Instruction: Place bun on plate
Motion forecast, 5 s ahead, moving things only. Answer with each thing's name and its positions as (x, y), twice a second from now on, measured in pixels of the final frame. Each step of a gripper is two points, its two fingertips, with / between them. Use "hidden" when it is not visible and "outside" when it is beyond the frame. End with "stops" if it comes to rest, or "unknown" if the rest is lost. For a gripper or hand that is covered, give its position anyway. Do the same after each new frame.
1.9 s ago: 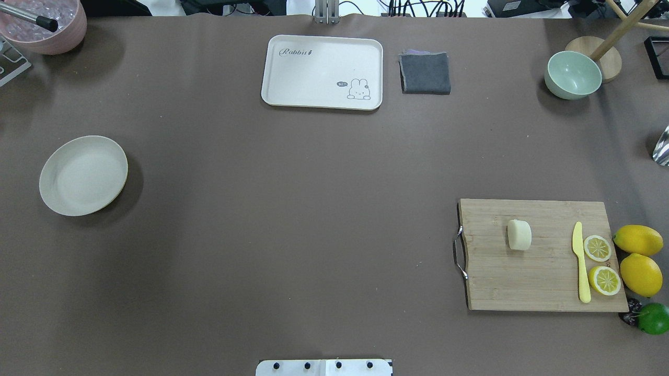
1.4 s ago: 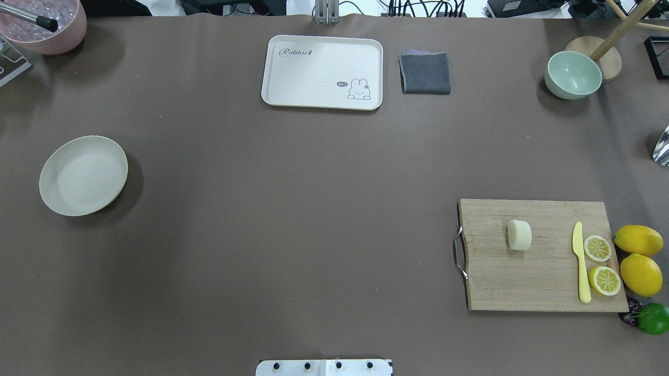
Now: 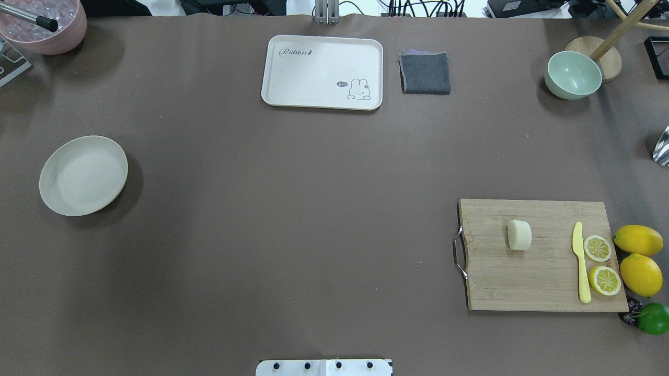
round cream plate: (84, 175) (84, 175) (84, 175) (84, 175) (84, 175) (84, 175) (84, 175) (84, 175) (84, 175) (85, 172) (105, 166)
robot's left gripper: outside outside outside outside/(16, 133) (4, 145)/(40, 145) (24, 153)/(56, 155) (26, 160)/(54, 162) (34, 163)/(55, 165) (40, 164)/(56, 166) (50, 164)/(52, 165) (83, 149)/(85, 149)

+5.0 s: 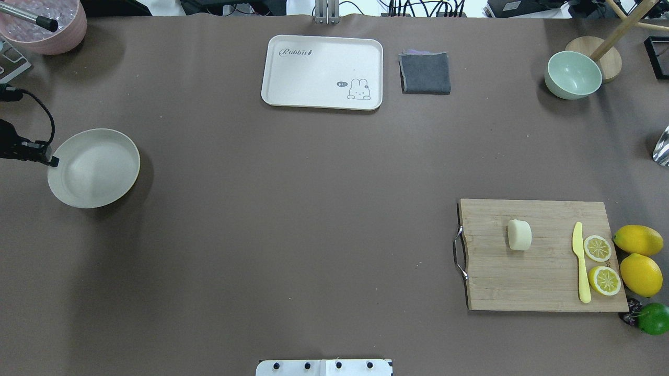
round cream plate: (94, 168) (211, 156) (294, 183) (314, 197) (329, 204) stops
white bun: (520, 235) (520, 235) (520, 235) (520, 235) (520, 235) (520, 235) (520, 235) (507, 232) (460, 221) (377, 205) (336, 198)
robot's left gripper: (78, 151)/(80, 150) (170, 159)/(171, 158) (251, 188)/(253, 187) (275, 204)/(277, 204) (285, 205)/(287, 205) (279, 205)/(295, 202) (268, 203)/(301, 196) (265, 198)/(297, 191) (219, 170)/(251, 163) (166, 159)/(198, 154) (158, 158)/(190, 152)
robot's right gripper: outside (621, 99)/(658, 98) (544, 110)/(580, 110) (504, 152)/(540, 152) (501, 193)/(534, 191) (505, 214)/(538, 211) (509, 229)/(538, 226) (513, 236)/(521, 236) (454, 218)/(459, 217) (366, 204)/(370, 203) (336, 198)/(340, 197)

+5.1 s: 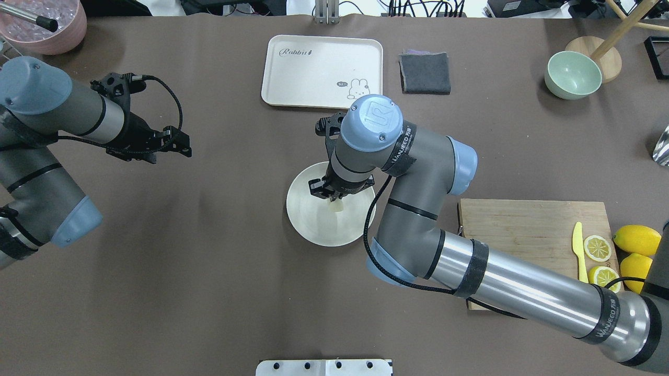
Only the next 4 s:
white bun: (333, 197) (331, 210) stops
robot's left gripper: (158, 158)/(190, 152) (157, 157)/(189, 152) (155, 158)/(187, 153) (125, 135)/(159, 129) outside/(35, 95) outside outside stops
robot's right gripper: (334, 198)/(338, 197) (331, 211)/(336, 210) (324, 211)/(345, 209) (353, 154)/(392, 153) (509, 97)/(547, 94) (653, 107)/outside outside stops

